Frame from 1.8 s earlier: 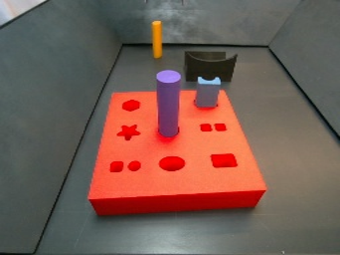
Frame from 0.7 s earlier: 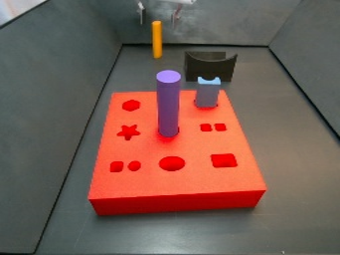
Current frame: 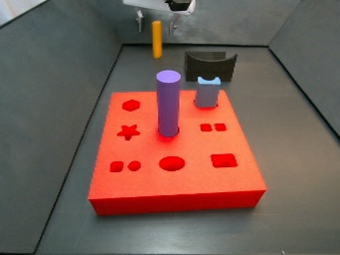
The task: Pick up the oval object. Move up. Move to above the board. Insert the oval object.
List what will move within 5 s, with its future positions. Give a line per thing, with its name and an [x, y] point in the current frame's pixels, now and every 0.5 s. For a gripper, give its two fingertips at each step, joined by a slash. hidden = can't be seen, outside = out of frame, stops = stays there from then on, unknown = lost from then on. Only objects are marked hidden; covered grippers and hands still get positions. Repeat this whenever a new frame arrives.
orange oval peg: [157, 39] [156, 39] [156, 39] [156, 40] [155, 38] [154, 27] [152, 13] [151, 5] hidden hidden hidden
gripper: [170, 37]/[145, 32] [170, 40]/[145, 35] [163, 42]/[152, 39] [164, 42]/[152, 40] [163, 43]/[151, 41] [163, 29]/[151, 27] [161, 10]/[148, 8] outside outside outside outside

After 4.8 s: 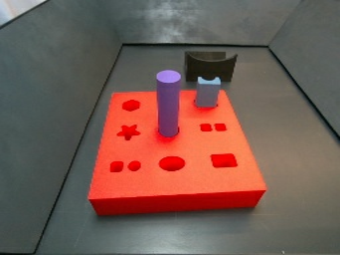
orange oval peg: hidden hidden hidden hidden hidden [157, 7] [158, 14] [177, 40] [177, 73] [176, 105] [177, 134]
gripper: outside outside outside outside outside outside outside [185, 40]/[178, 28] [186, 102]/[185, 84] [187, 137]/[186, 117] [179, 152]/[177, 132]

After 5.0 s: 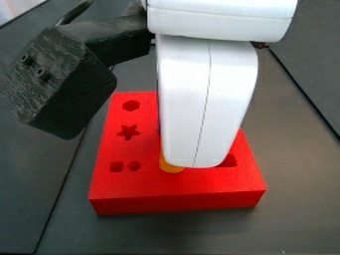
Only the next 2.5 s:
gripper: [179, 152]/[177, 132] [172, 153]/[171, 133] [177, 151]/[175, 131] [177, 159]/[176, 139] [175, 161]/[175, 141] [174, 162]/[175, 142]

